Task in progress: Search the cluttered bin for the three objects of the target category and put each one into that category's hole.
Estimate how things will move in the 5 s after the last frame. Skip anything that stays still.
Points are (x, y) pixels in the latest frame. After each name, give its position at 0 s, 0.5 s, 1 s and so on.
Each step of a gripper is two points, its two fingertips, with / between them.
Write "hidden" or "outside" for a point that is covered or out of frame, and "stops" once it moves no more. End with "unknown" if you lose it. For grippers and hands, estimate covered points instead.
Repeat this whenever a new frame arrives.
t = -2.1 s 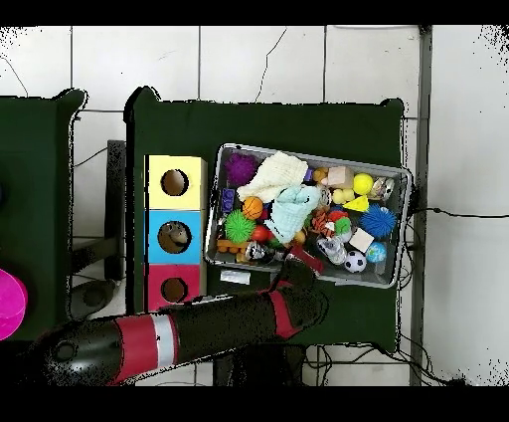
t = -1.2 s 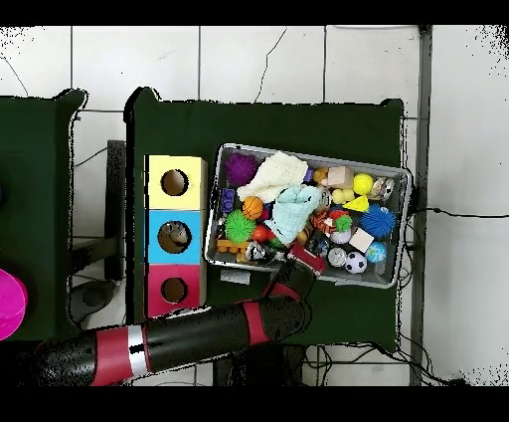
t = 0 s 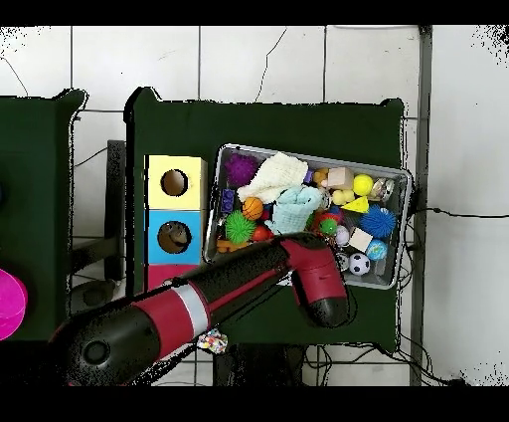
crumpled white and blue paper: hidden hidden hidden hidden (324, 237) (324, 228) (328, 214) (328, 208) (304, 211) (278, 217) (262, 224)
gripper: (320, 265)/(320, 265) (307, 252)/(320, 257) (311, 239)/(323, 245) (316, 240)/(321, 242) (315, 240)/(319, 242) (317, 227)/(322, 228) (323, 212)/(329, 213) (327, 207)/(332, 209) (300, 213)/(305, 213) (275, 215)/(280, 215) (254, 228)/(258, 227)

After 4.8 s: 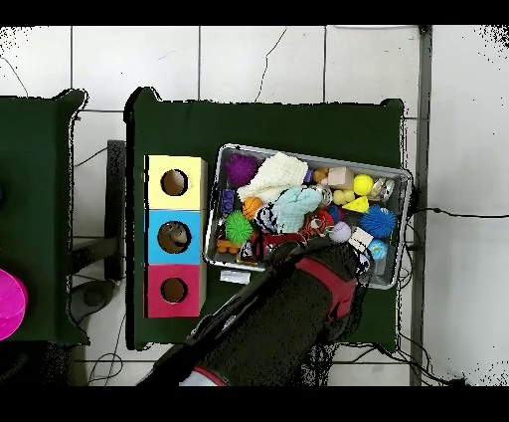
crumpled white and blue paper: (270, 219) (251, 230) (259, 232) (287, 228) (282, 229) (264, 233) (240, 235) (229, 237) (219, 235) (211, 231) (207, 230)
gripper: (261, 220)/(266, 219) (244, 237)/(249, 236) (262, 232)/(267, 232) (290, 227)/(295, 228) (286, 227)/(291, 228) (263, 236)/(268, 236) (238, 240)/(243, 241) (231, 243)/(237, 244) (221, 240)/(225, 241) (210, 235)/(214, 235) (207, 233)/(211, 234)

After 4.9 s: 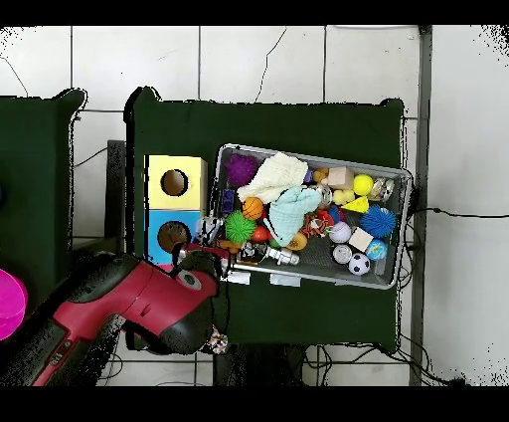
crumpled white and blue paper: (208, 230) (203, 230) (193, 226) (187, 213) (184, 207) (179, 206) (175, 208) (173, 210) (173, 211) (173, 211) (177, 216)
gripper: (207, 233)/(212, 234) (200, 232)/(204, 232) (194, 228)/(198, 228) (189, 212)/(193, 213) (184, 208)/(189, 208) (179, 206)/(183, 207) (174, 211)/(178, 212) (173, 213)/(177, 214) stops

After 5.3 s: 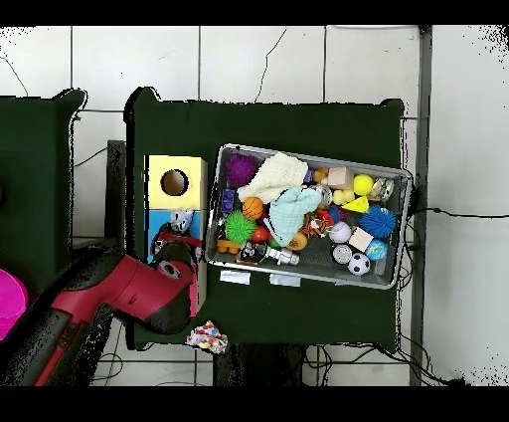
crumpled white and blue paper: (181, 221) (185, 229) (187, 230) (190, 229) (189, 223) (177, 209) (157, 191) (141, 188) (98, 190) hidden (99, 159)
gripper: (180, 222)/(184, 223) (184, 231)/(188, 232) (185, 232)/(189, 233) (186, 230)/(190, 231) (185, 223)/(188, 225) (176, 203)/(178, 205) (143, 191)/(144, 194) (118, 205)/(118, 206) (77, 248)/(77, 248) (85, 250)/(85, 250) (120, 240)/(120, 240)

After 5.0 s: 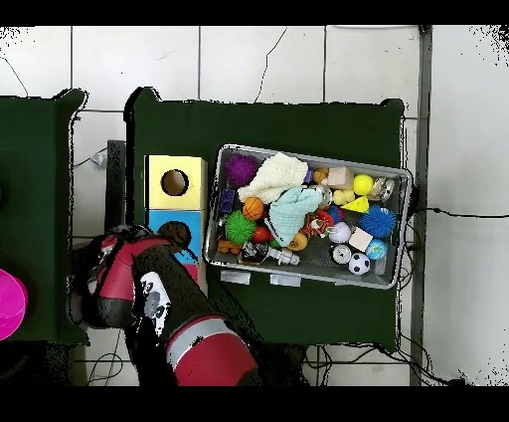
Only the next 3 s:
gripper: (121, 240)/(121, 240) (146, 236)/(146, 236) (145, 235)/(145, 235) (149, 231)/(149, 231) (197, 202)/(197, 202) (228, 197)/(228, 197) (240, 191)/(240, 191)

